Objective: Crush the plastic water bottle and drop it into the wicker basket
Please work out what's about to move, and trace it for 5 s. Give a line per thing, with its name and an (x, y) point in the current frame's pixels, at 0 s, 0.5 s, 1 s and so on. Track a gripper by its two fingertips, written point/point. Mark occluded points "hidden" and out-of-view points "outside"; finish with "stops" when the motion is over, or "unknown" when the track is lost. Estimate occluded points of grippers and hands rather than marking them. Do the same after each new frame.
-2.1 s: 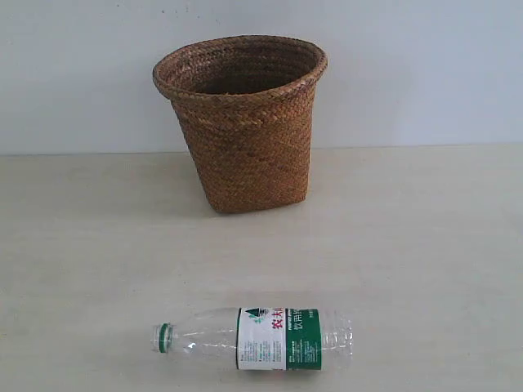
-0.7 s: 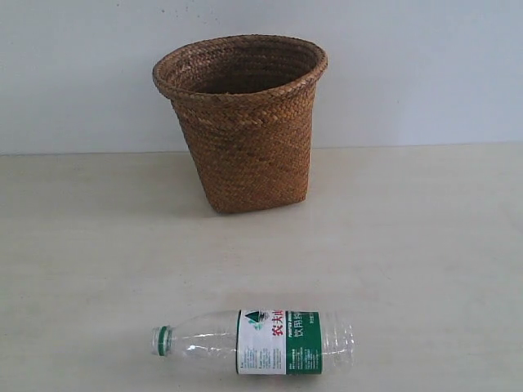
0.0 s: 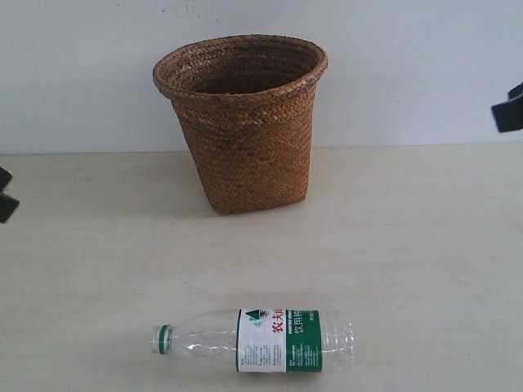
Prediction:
robot's left gripper: outside/(3, 184) (116, 267)/(117, 271) (152, 307)/(136, 365) (178, 319)/(164, 374) (177, 326)/(166, 371) (176, 335)/(168, 364) stops
robot's right gripper: (510, 111)/(510, 111) (377, 216)/(377, 216) (329, 261)/(329, 261) (311, 282)/(311, 282) (310, 281)/(311, 281) (310, 280)/(310, 280) (251, 283)/(251, 283) (245, 302)/(245, 302) (235, 321)/(235, 320) (235, 334)/(236, 334) (249, 347)/(249, 347)

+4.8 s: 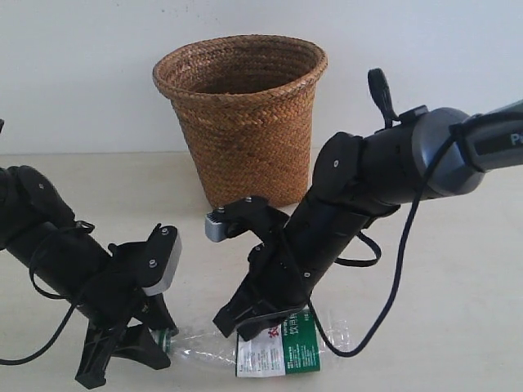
clear plastic water bottle: (257, 343) (257, 346) (261, 348) (261, 342) (259, 341) (257, 346) (259, 345) (263, 336) (275, 290) (279, 148) (237, 21)
robot's left gripper: (175, 339)/(167, 367) (176, 338)/(170, 366) (180, 338)/(174, 367) (177, 339)/(170, 368) (176, 340)/(169, 368) (176, 340)/(169, 368) (176, 340)/(169, 368) (177, 340)/(170, 368) (187, 308)/(180, 338) (198, 144)/(204, 169) outside/(216, 36)
robot's right gripper: (244, 340)/(244, 340) (249, 349)/(249, 349) (259, 352)/(259, 352) (281, 303)/(281, 303) (292, 330)/(292, 330) (295, 352)/(296, 352) (296, 351)/(296, 351) (330, 257)/(330, 257) (454, 241)/(455, 241) (484, 246)/(484, 246) (461, 245)/(461, 245)

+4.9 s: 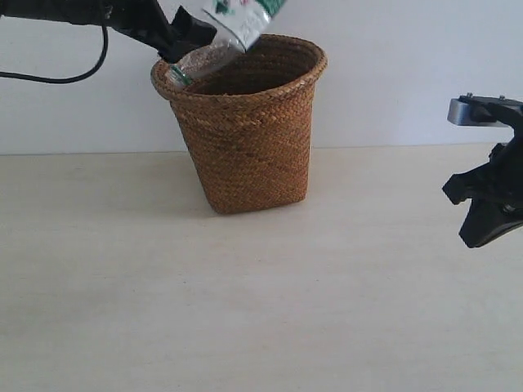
robot's left gripper: outside/(216, 34) (182, 15)/(187, 20) (113, 114)/(115, 117) (30, 188)/(33, 190) outside outside outside outside outside outside outside
robot's right gripper: (461, 246)/(461, 246) (451, 237)/(451, 237) outside outside outside outside outside outside outside stops

